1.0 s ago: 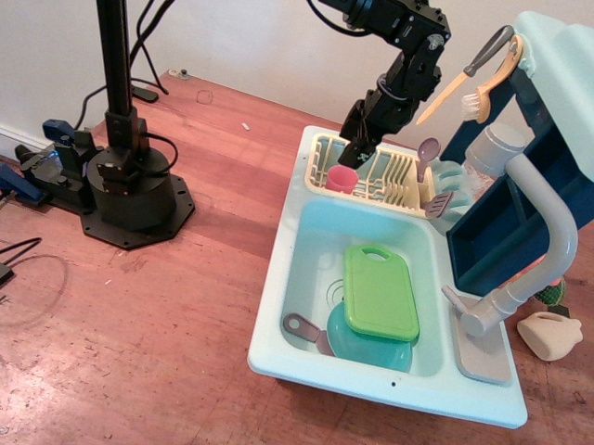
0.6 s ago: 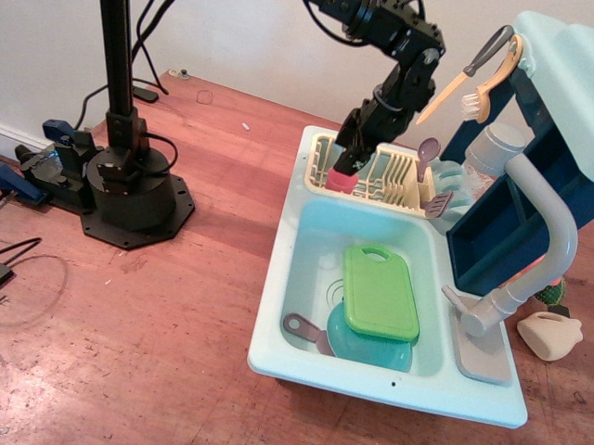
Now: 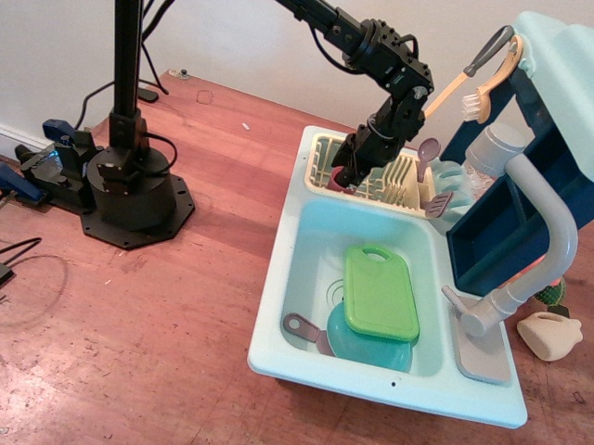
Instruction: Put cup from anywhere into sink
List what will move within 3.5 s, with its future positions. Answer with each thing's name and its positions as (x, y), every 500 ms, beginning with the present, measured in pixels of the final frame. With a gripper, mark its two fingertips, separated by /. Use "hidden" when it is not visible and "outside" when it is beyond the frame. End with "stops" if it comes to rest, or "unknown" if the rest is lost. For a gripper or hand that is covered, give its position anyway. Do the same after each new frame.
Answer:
pink plastic cup: (341, 183) (344, 176) (373, 148) (389, 160) (384, 218) (362, 223) (331, 236) (331, 236)
black robot gripper: (343, 185)/(336, 164) (346, 174)/(344, 168) (376, 145)/(372, 138) (391, 154)/(388, 148) (384, 211)/(381, 205) (369, 212)/(367, 200) (368, 199)/(368, 167) (372, 188)/(372, 155)

